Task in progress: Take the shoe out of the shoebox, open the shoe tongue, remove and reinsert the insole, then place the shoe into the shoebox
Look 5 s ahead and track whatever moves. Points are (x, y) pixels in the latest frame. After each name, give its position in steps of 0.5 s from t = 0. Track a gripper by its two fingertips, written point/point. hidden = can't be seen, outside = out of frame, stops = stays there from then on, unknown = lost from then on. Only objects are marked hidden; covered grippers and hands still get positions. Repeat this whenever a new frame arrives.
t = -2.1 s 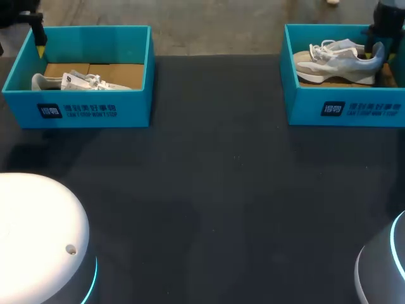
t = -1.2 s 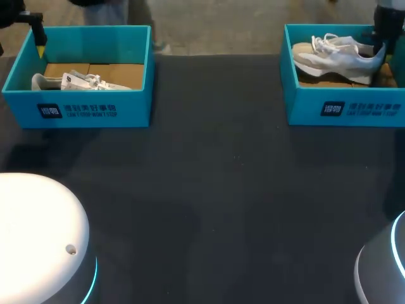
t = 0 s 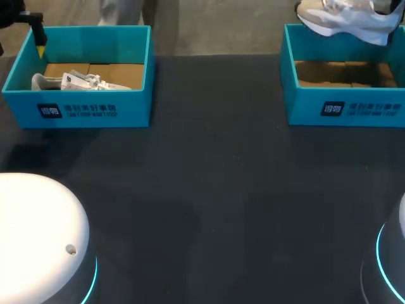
white and beige sneaker: (350, 17) (348, 14) (339, 24) (330, 34) (303, 55) (273, 82) (261, 100) (260, 103) (255, 116) (239, 139) (229, 161)
robot's right gripper: (398, 21)/(402, 20) (401, 15)/(404, 14) (398, 22)/(402, 21) (390, 35)/(395, 34) (366, 56)/(370, 56) (337, 82)/(342, 82) (327, 99)/(332, 98) (327, 100)/(333, 100) (323, 111)/(329, 110) (308, 136)/(314, 135) (296, 155)/(301, 154)

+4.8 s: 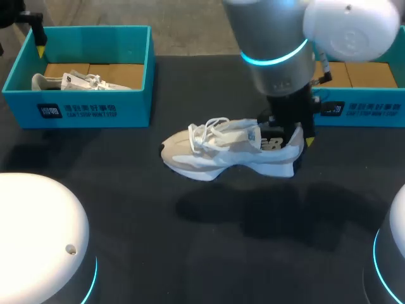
white and beige sneaker: (232, 149) (224, 179) (221, 184) (219, 189) stops
robot's right gripper: (302, 143)/(307, 142) (288, 168)/(292, 167) (279, 177)/(284, 176) (276, 183)/(280, 183) (258, 179)/(284, 174) (243, 163)/(278, 150) (246, 159)/(274, 136) (247, 160)/(270, 135) (255, 166)/(264, 132) (261, 167)/(262, 132) (270, 173)/(270, 139)

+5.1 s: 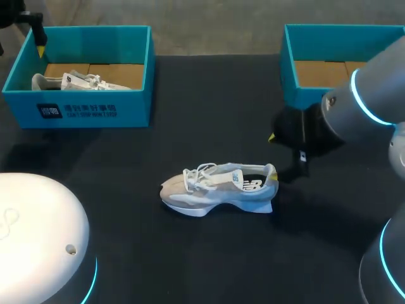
robot's right gripper: (273, 177)/(272, 143) (288, 183)/(289, 151) (295, 189)/(295, 158) (300, 193)/(300, 161) (306, 198)/(305, 167) (305, 192)/(303, 162) (305, 192)/(303, 162) (303, 191)/(302, 162) (287, 198)/(288, 169) (273, 200)/(275, 172) (261, 204)/(263, 176)

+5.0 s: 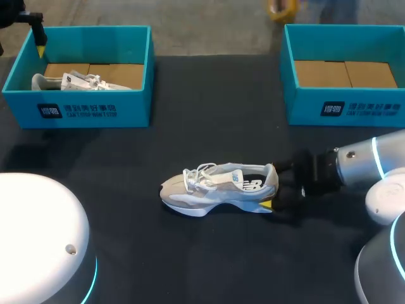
robot's left gripper: (39, 54)/(2, 54) (39, 54)/(2, 54) (39, 54)/(2, 54) (39, 54)/(2, 54) (47, 63)/(9, 67) (76, 58)/(43, 73) (77, 61)/(44, 76) (91, 61)/(69, 83) (113, 76)/(111, 103) (129, 102)/(147, 126) (128, 107)/(152, 127)

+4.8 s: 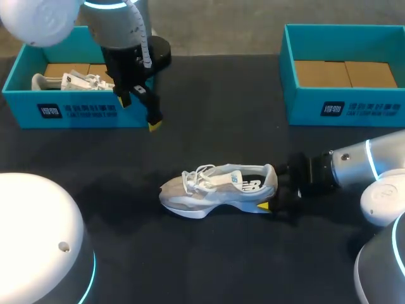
robot's left gripper: (128, 107)/(153, 127) (126, 107)/(153, 125) (140, 129)/(175, 139) (166, 148)/(202, 155) (196, 156)/(231, 163) (212, 166)/(247, 173) (210, 167)/(245, 175) (212, 164)/(245, 174) (214, 163)/(246, 174) (209, 171)/(241, 181) (196, 174)/(230, 179)

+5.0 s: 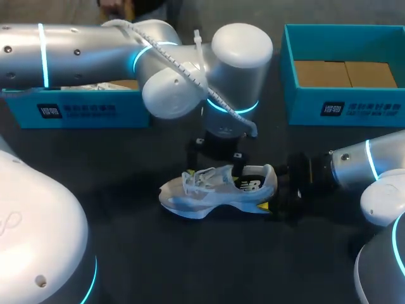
robot's left gripper: (196, 174)/(229, 179) (192, 174)/(226, 178) (199, 174)/(215, 175) (206, 173)/(207, 173) (195, 168)/(196, 168) (176, 174)/(177, 174) (168, 183)/(170, 183) (165, 187)/(176, 188) (159, 173)/(193, 177) (172, 155)/(204, 165) (187, 136)/(208, 157)

